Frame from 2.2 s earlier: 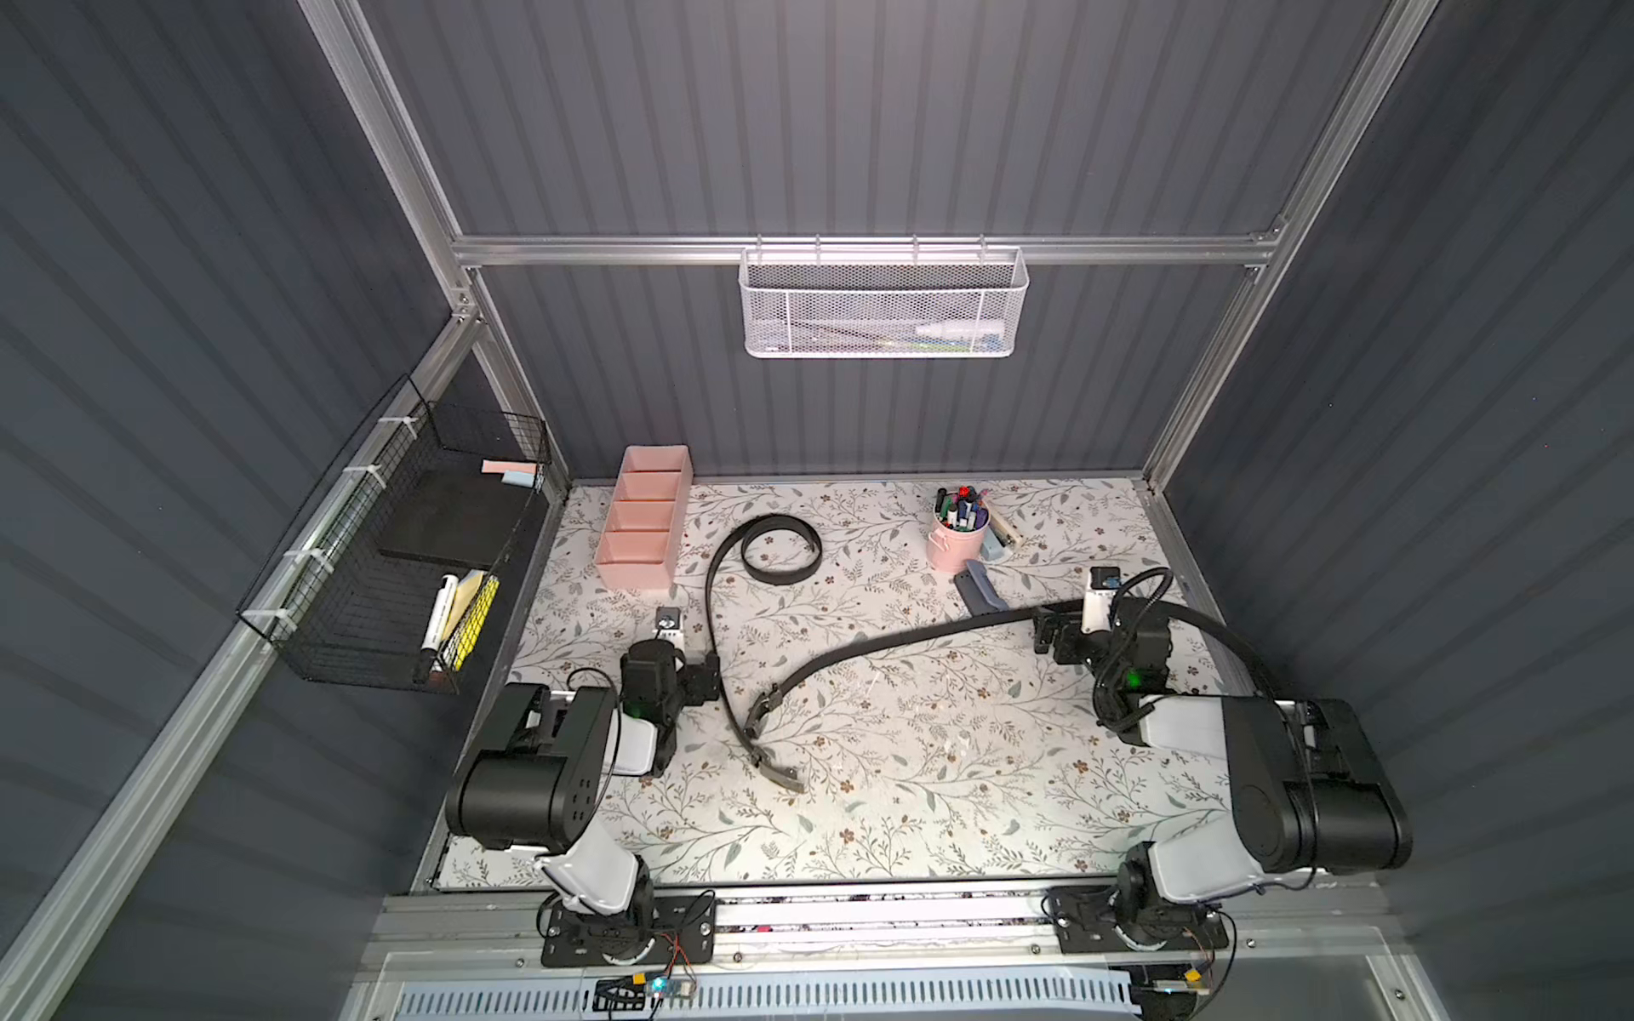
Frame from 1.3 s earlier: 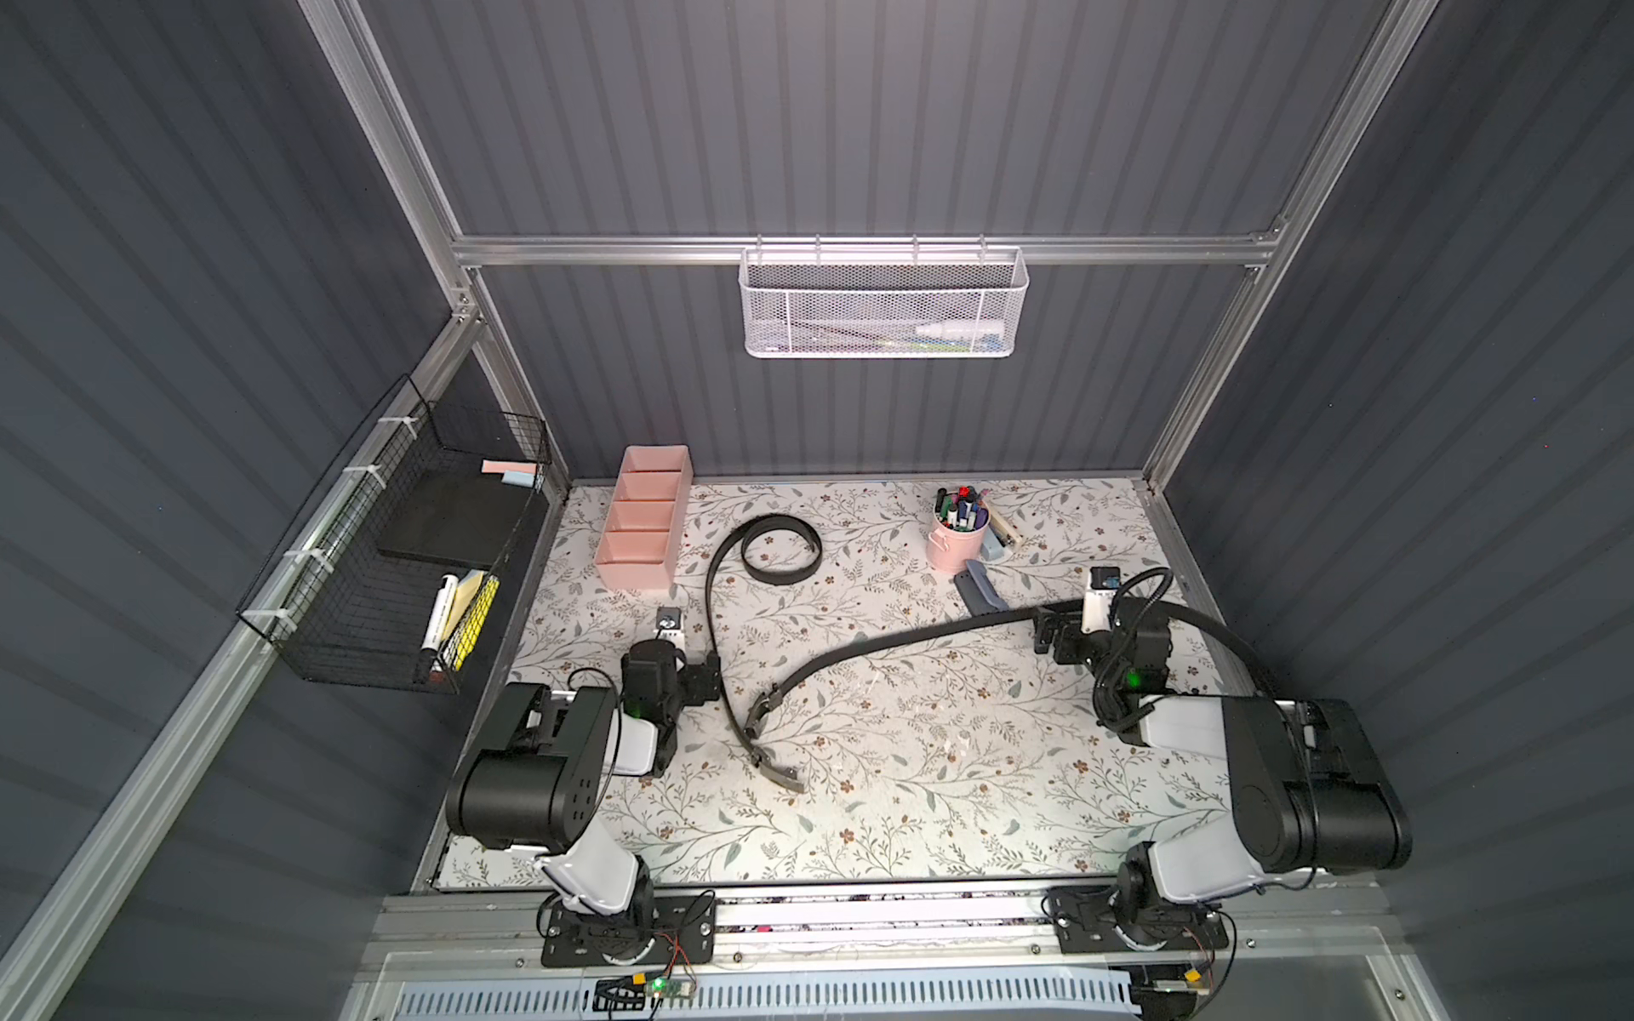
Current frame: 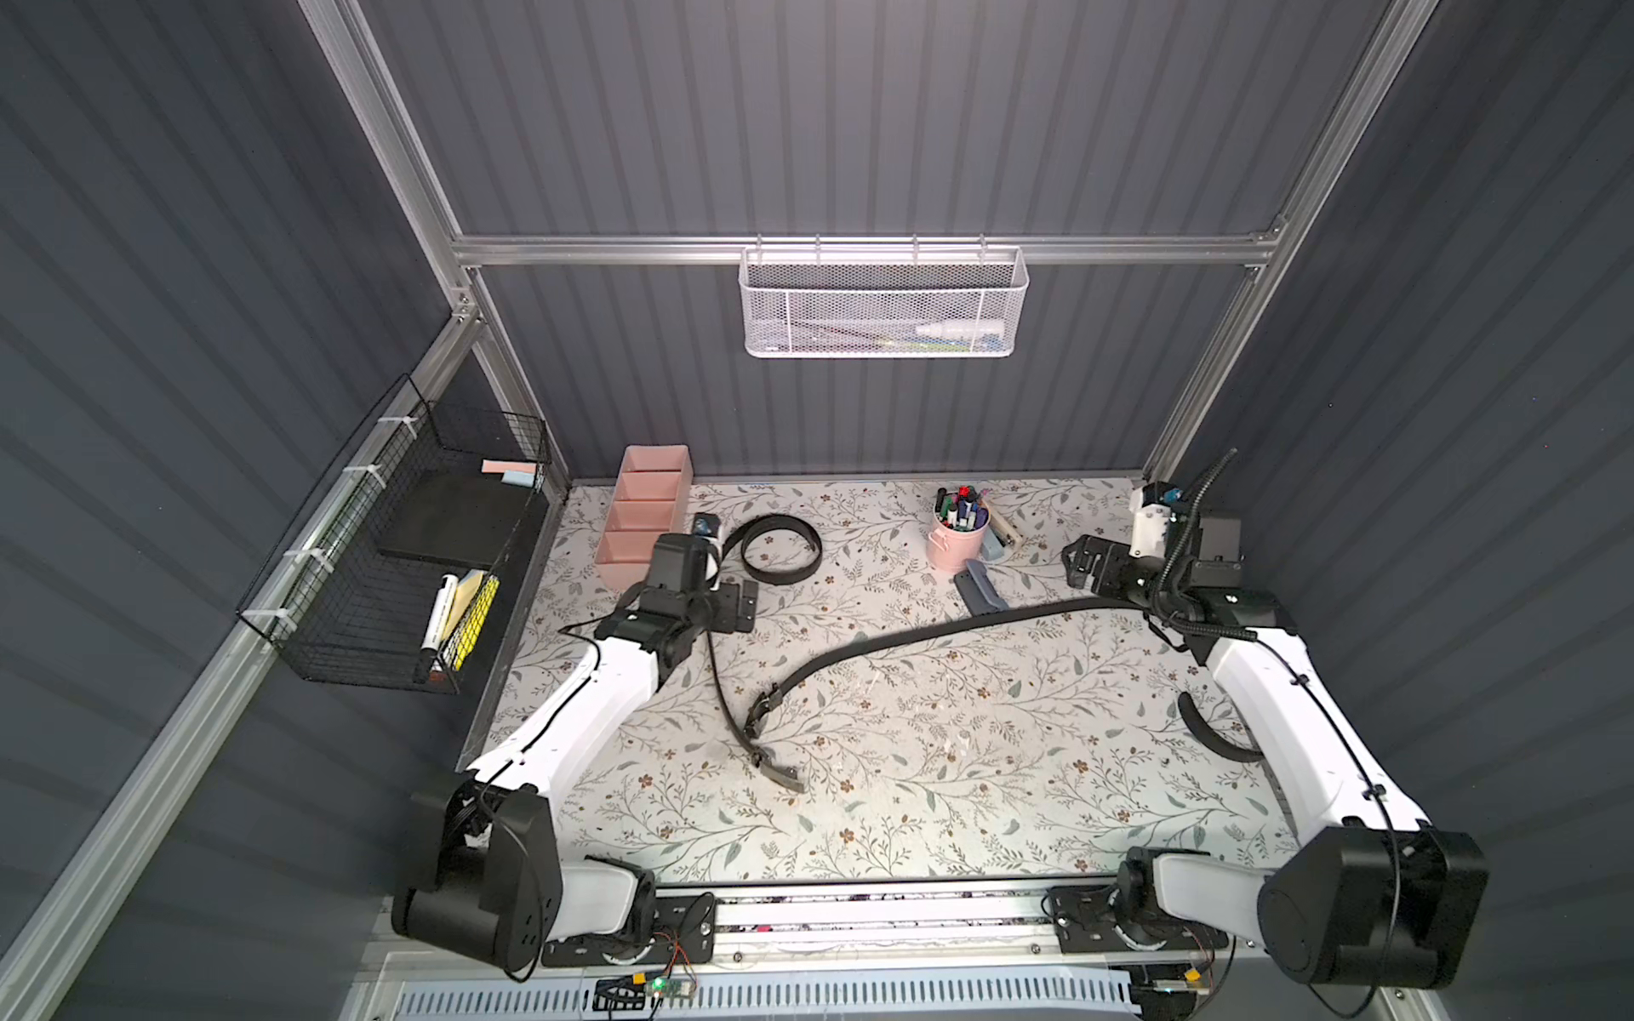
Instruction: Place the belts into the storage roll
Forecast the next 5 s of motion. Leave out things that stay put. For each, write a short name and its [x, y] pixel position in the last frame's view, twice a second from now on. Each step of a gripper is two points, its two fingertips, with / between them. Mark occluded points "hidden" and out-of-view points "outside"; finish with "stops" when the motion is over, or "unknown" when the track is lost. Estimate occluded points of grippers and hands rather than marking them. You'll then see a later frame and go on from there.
long black belt: [1026, 653] [1026, 653] [1026, 653] [1026, 653] [1026, 653] [1026, 658] [1023, 664] [1014, 674] [990, 691] [969, 705] [965, 707]
robot's left gripper: [690, 585]/[752, 591] [775, 636]/[825, 671] [799, 649]/[842, 687] [807, 638]/[849, 676] [807, 642]/[849, 680] [807, 641]/[848, 679] [799, 645]/[841, 684] [800, 648]/[830, 676] [801, 686]/[802, 688] stops
robot's right gripper: [1065, 553]/[1123, 566] [1118, 620]/[1187, 644] [1140, 686]/[1208, 716] [1153, 699]/[1221, 730] [1156, 705]/[1198, 724] [1174, 713]/[1185, 718] [1170, 698]/[1171, 699] [1095, 676]/[1095, 676] [1010, 684]/[1010, 684] [954, 690]/[957, 698] [928, 618]/[971, 603]

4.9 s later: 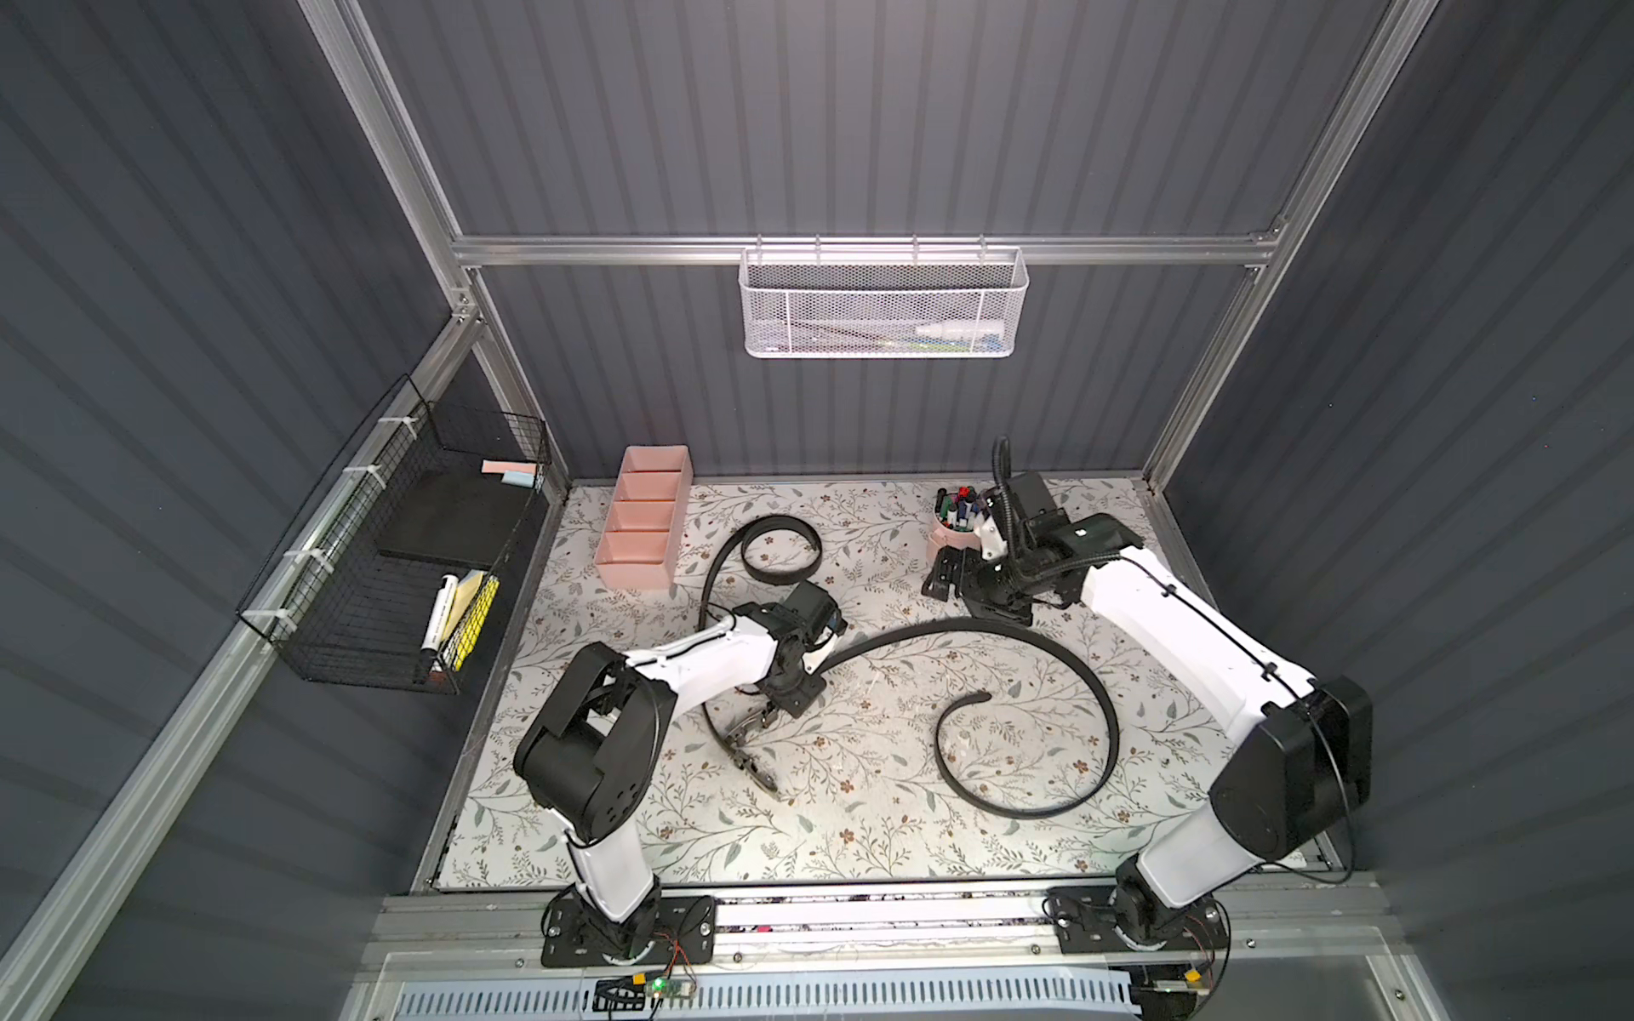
long black belt: [965, 707] [965, 707] [965, 707] [951, 704] [916, 698] [883, 694] [892, 693] stops
robot's left gripper: [792, 692]/[794, 694] [792, 697]/[794, 699] [793, 701]/[795, 703] [795, 701]/[797, 703] [769, 652]/[772, 652] [800, 745]/[802, 745] [805, 753]/[828, 750] [821, 707]/[849, 713] [815, 702]/[844, 711] [816, 702]/[846, 711] [822, 709]/[827, 711]
robot's right gripper: [923, 592]/[977, 609] [966, 721]/[952, 671] [967, 731]/[943, 687] [941, 718]/[939, 715] [964, 646]/[965, 645] [962, 676]/[963, 676] [933, 677]/[964, 700] [931, 649]/[963, 628] [967, 696]/[952, 652] [961, 713]/[946, 680] [947, 699]/[947, 698]

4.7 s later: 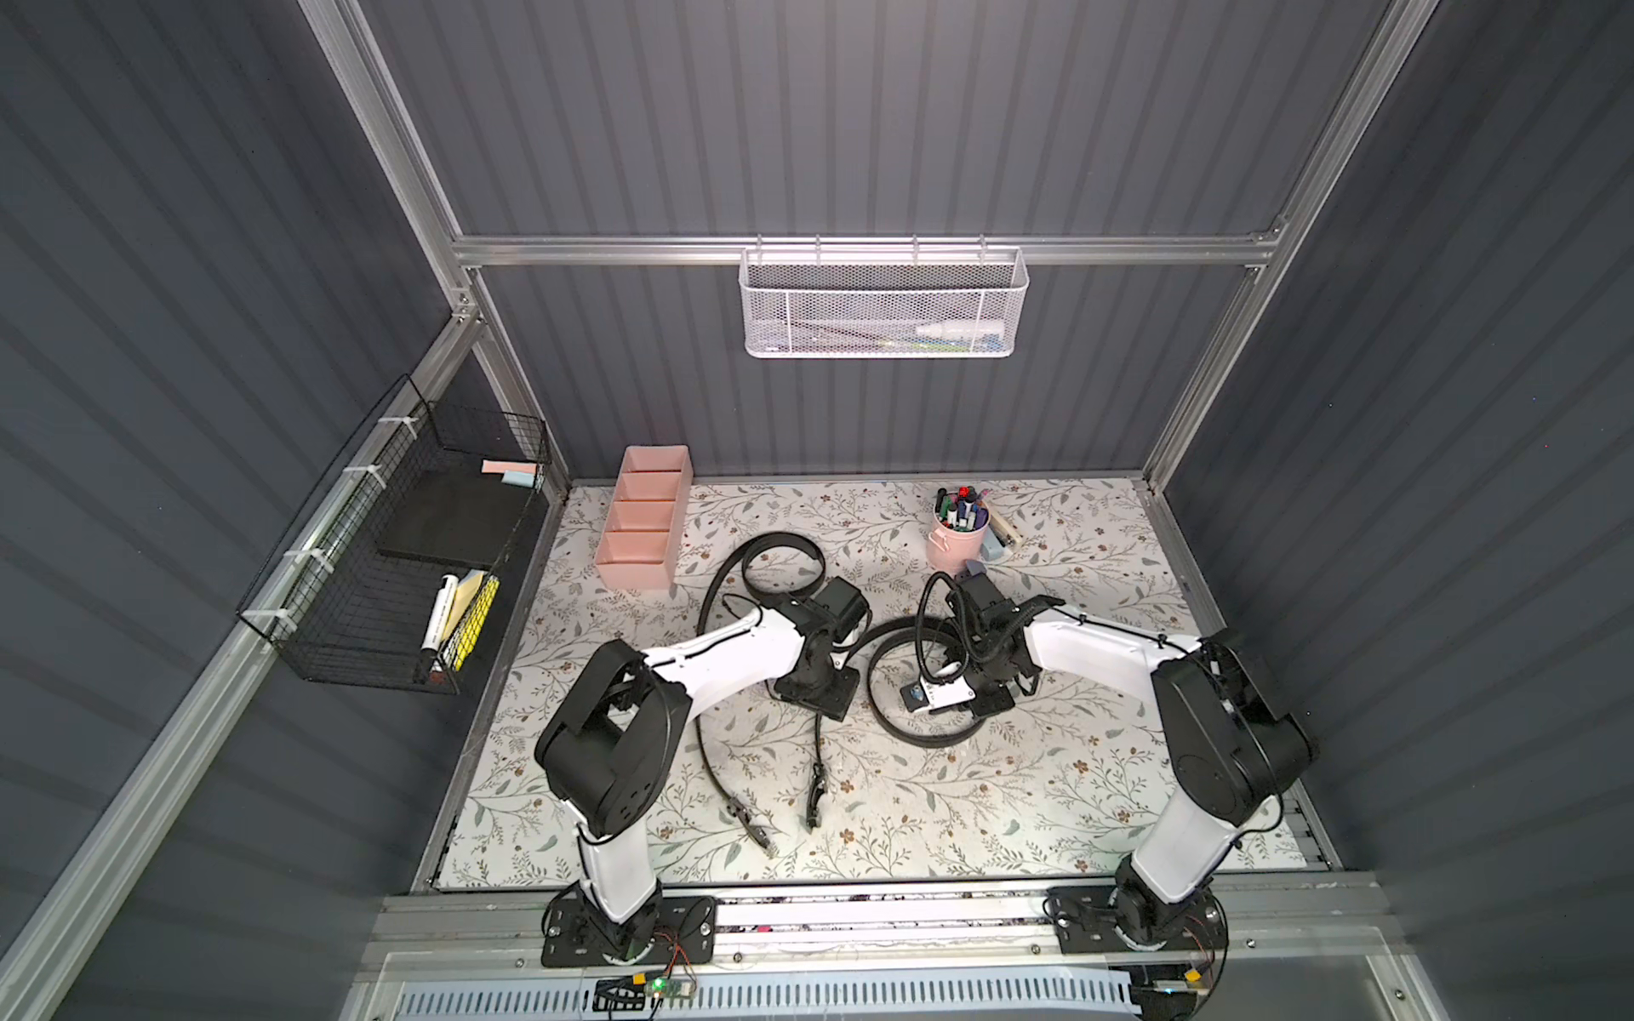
robot's left gripper: [816, 702]/[845, 712] [807, 705]/[809, 705] [841, 741]/[844, 739] [919, 768]/[962, 740] [821, 706]/[868, 693] [839, 687]/[869, 687] [810, 694]/[812, 694] [826, 716]/[828, 715] [956, 740]/[970, 736] [913, 750]/[963, 749] [817, 681]/[856, 671]
robot's right gripper: [954, 708]/[950, 697] [929, 663]/[929, 662] [895, 627]/[896, 627] [864, 629]/[865, 629] [868, 638]/[869, 638] [878, 639]/[879, 639] [891, 629]/[892, 629] [884, 592]/[885, 592] [848, 606]/[849, 606] [854, 652]/[855, 652] [849, 655]/[850, 656]

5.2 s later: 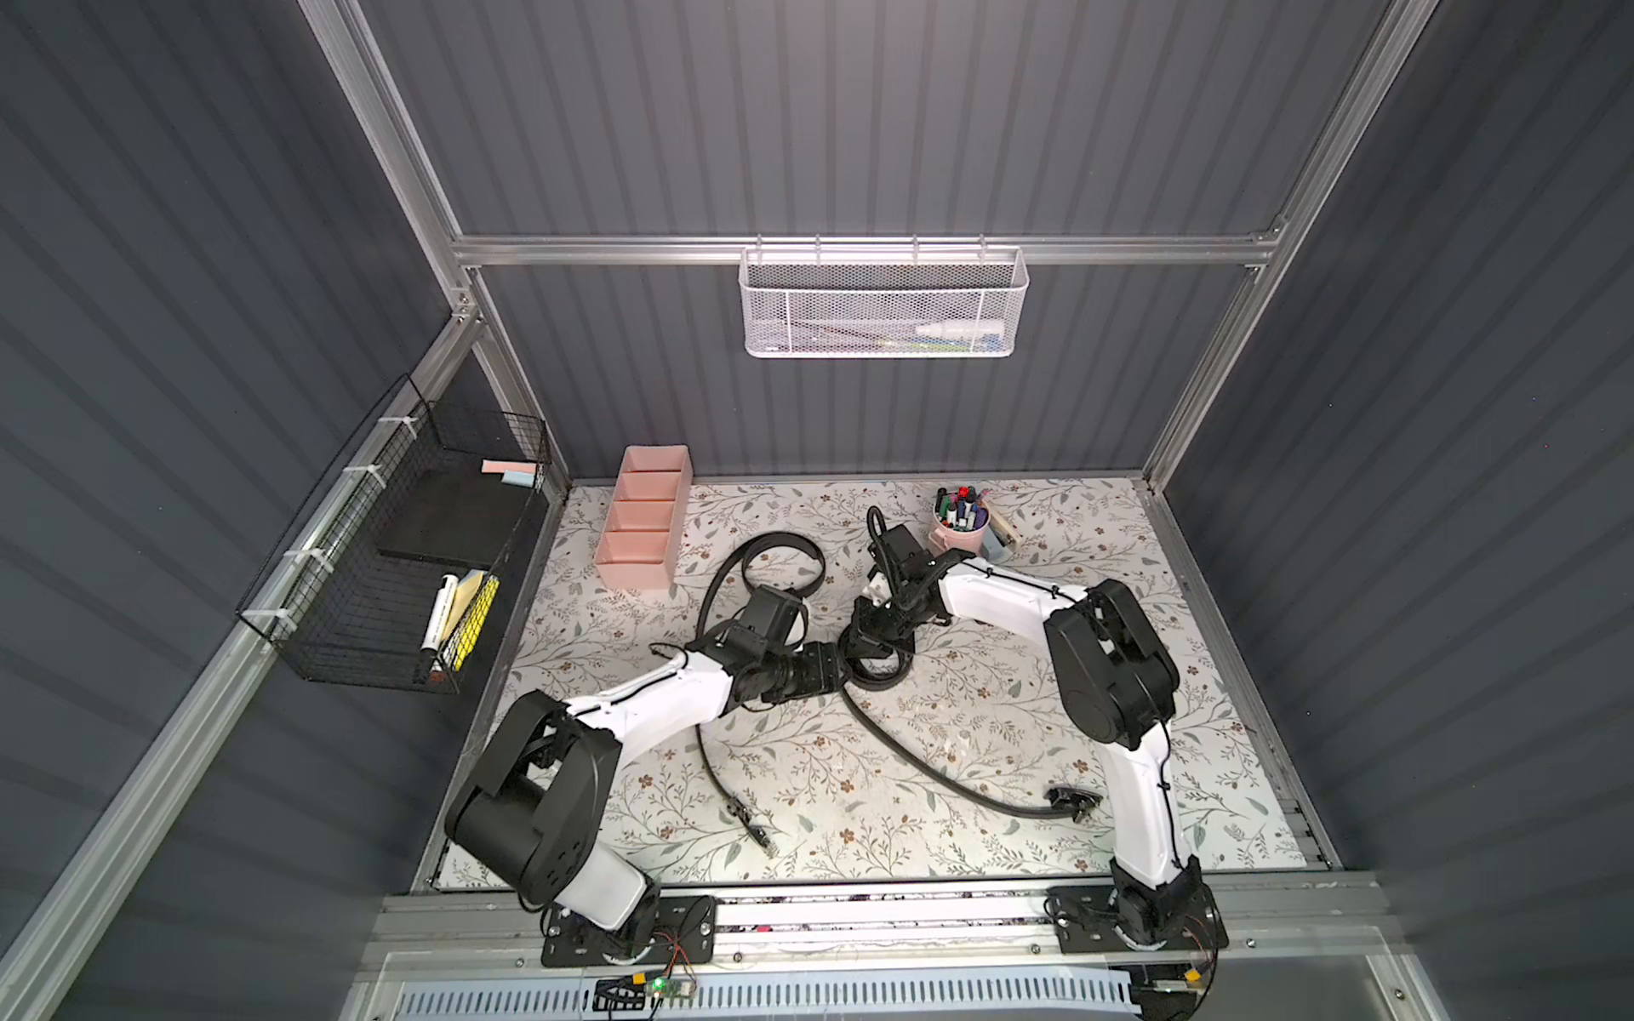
long black belt: [917, 710] [917, 710] [917, 710] [918, 709] [919, 708] [921, 707] [914, 712] [894, 715] [877, 719] [867, 725] [869, 736]
robot's left gripper: [815, 682]/[851, 672] [828, 680]/[857, 672] [843, 682]/[870, 673] [842, 682]/[868, 673] [852, 675]/[867, 669] [856, 658]/[865, 656] [851, 678]/[859, 678] [822, 678]/[831, 679] [813, 709]/[821, 712] [811, 727]/[818, 730] [825, 731]/[833, 736]
robot's right gripper: [845, 654]/[846, 654] [843, 652]/[844, 652] [849, 651]/[850, 651] [846, 652]/[847, 652] [851, 648]/[851, 649] [854, 618]/[899, 651] [893, 569]/[935, 596] [877, 786]/[930, 805] [899, 758]/[948, 790] [866, 675]/[907, 709] [898, 671]/[935, 700]

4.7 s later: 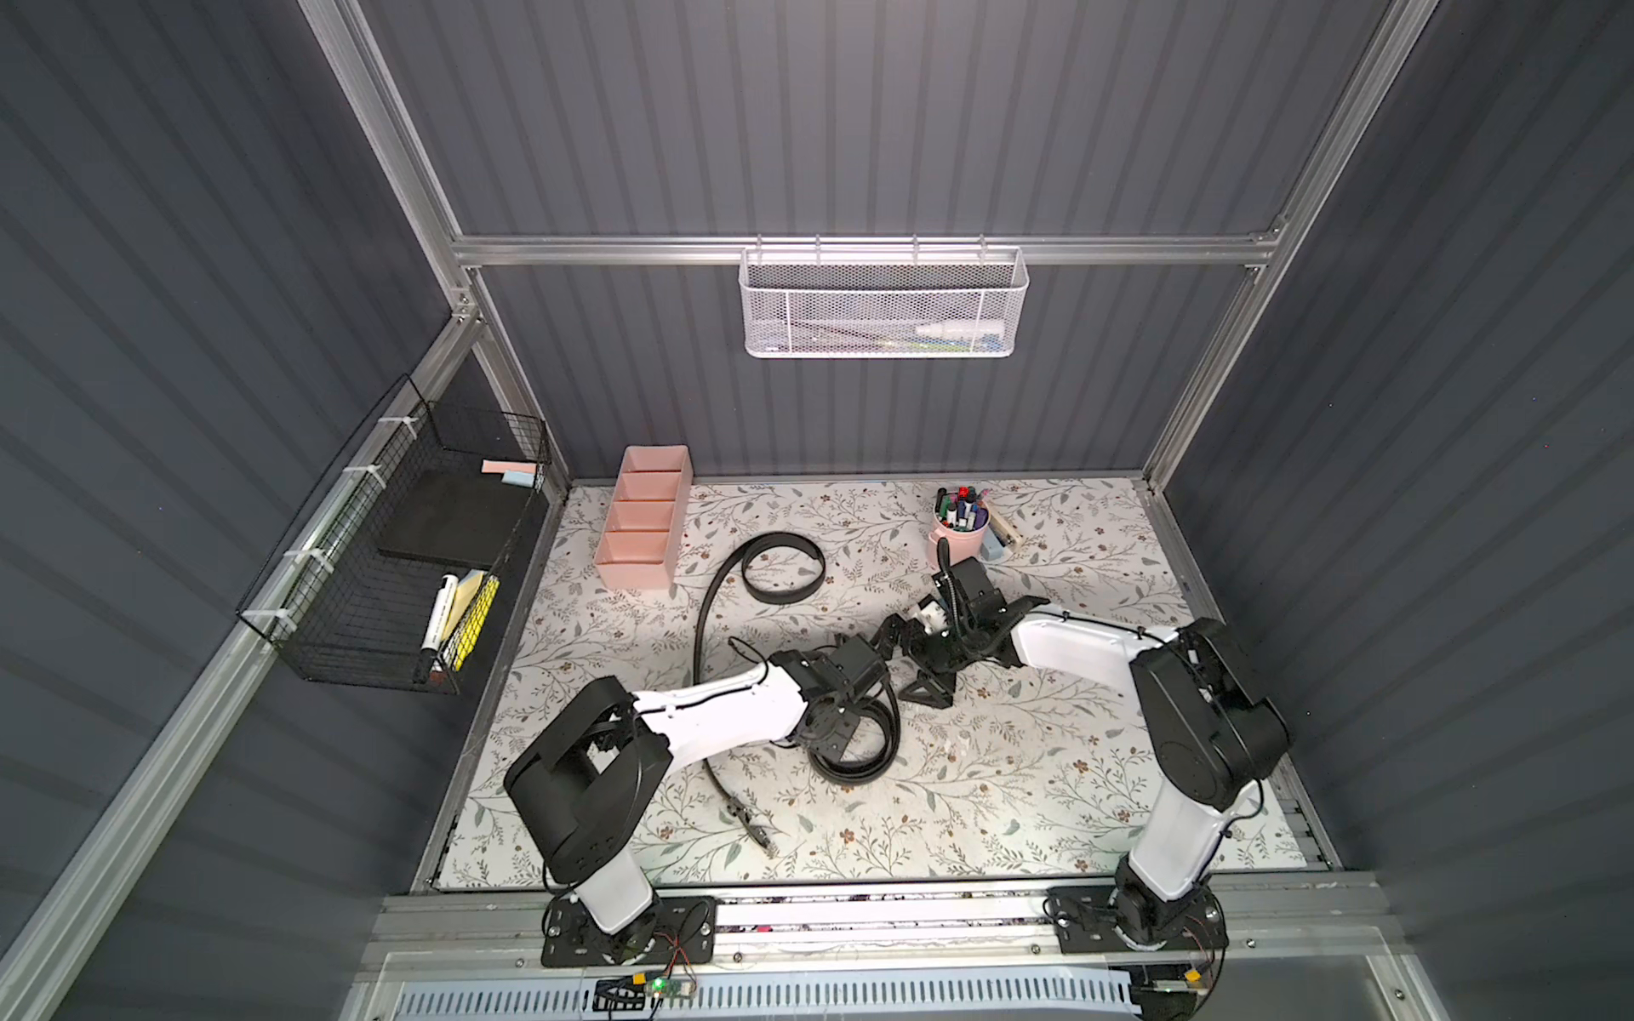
long black belt: [863, 727] [872, 741] [882, 755] [891, 768] [900, 751] [910, 733] [912, 724] [914, 716] [912, 708] stops
robot's left gripper: [816, 731]/[824, 735] [836, 738]/[844, 742] [854, 743]/[861, 748] [858, 744]/[865, 750] [814, 709]/[858, 728] [811, 684]/[857, 707] [827, 655]/[863, 674] [848, 656]/[856, 661] [838, 678]/[846, 682] [827, 684]/[836, 688] [795, 685]/[803, 688]
robot's right gripper: [859, 659]/[898, 694] [908, 724]/[946, 751] [904, 746]/[933, 761] [918, 760]/[928, 761] [931, 748]/[939, 747] [939, 725]/[946, 721] [941, 716]/[947, 712] [943, 714]/[950, 711] [945, 702]/[952, 700] stops

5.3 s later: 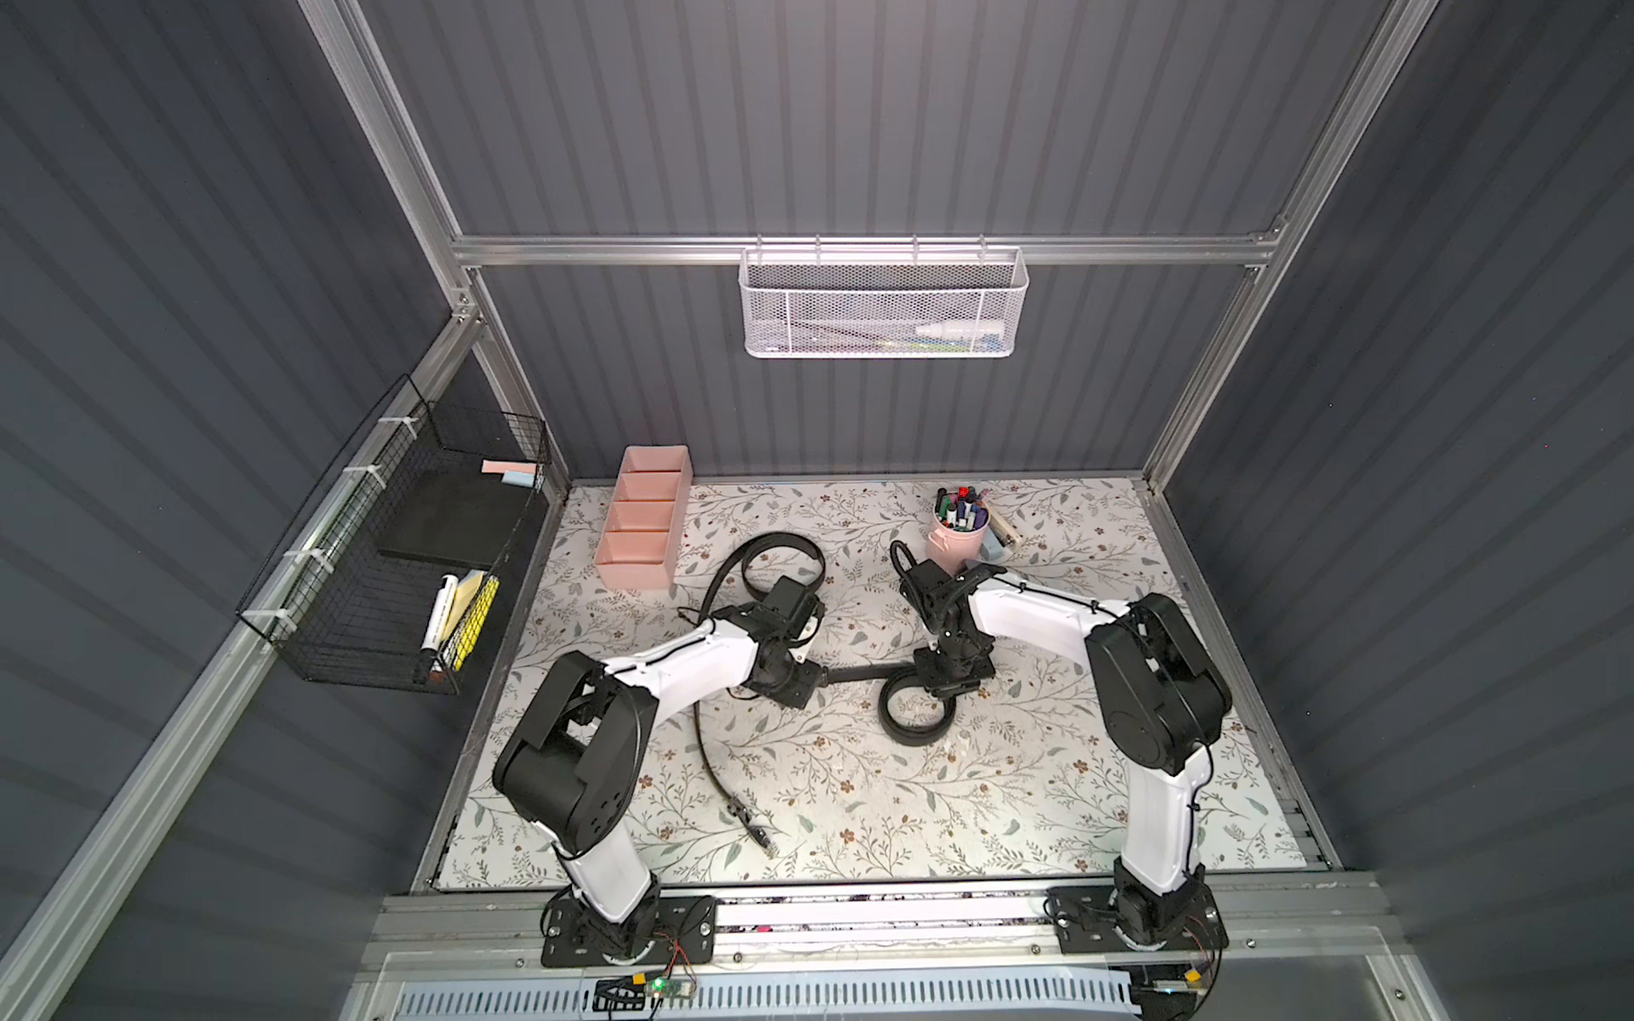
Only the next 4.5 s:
robot's left gripper: [788, 687]/[797, 690] [808, 707]/[816, 711] [822, 751]/[843, 760] [819, 640]/[864, 653] [857, 606]/[898, 613] [858, 640]/[895, 642] [859, 665]/[894, 663] [860, 678]/[898, 678] [859, 677]/[882, 677] [862, 673]/[880, 674]

